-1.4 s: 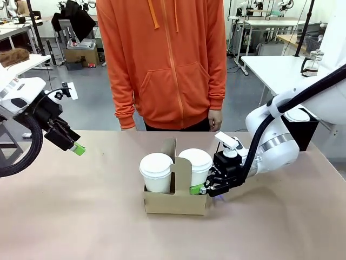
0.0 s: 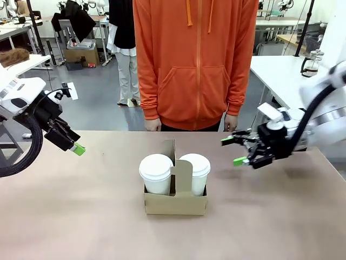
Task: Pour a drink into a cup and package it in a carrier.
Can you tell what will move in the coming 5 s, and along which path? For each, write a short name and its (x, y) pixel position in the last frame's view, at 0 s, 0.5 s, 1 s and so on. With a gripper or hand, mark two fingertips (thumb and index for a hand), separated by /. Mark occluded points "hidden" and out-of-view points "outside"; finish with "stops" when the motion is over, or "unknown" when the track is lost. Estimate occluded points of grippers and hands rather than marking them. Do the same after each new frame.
brown cardboard cup carrier: (176, 185) (176, 185) (176, 185) (176, 185) (176, 185) (196, 149) (236, 106) (288, 81) (314, 72) (318, 70) (318, 70)
white lidded paper cup: (157, 175) (157, 175) (157, 175) (157, 175) (157, 175) (183, 139) (232, 100) (297, 76) hidden hidden hidden
white lidded paper cup: (194, 175) (194, 175) (194, 175) (194, 175) (194, 175) (212, 139) (244, 95) (283, 74) (308, 67) (313, 67) (313, 67)
hand on the left: (159, 131)/(155, 135) (158, 131)/(154, 134) (157, 131)/(152, 134) (165, 125)/(161, 129) (180, 141)/(170, 149) (203, 114)/(195, 120) (242, 78)/(237, 82) (304, 59)/(300, 63) (332, 54)/(329, 58) (317, 64)/(314, 69) (298, 75)/(295, 81)
hand on the right: (225, 131)/(229, 133) (224, 131)/(227, 133) (222, 131)/(226, 133) (220, 131)/(223, 133) (218, 124)/(217, 127) outside (225, 99)/(224, 102) outside outside outside outside
robot's right gripper: (219, 146)/(230, 163) (272, 130)/(276, 144) (279, 135)/(282, 149) stops

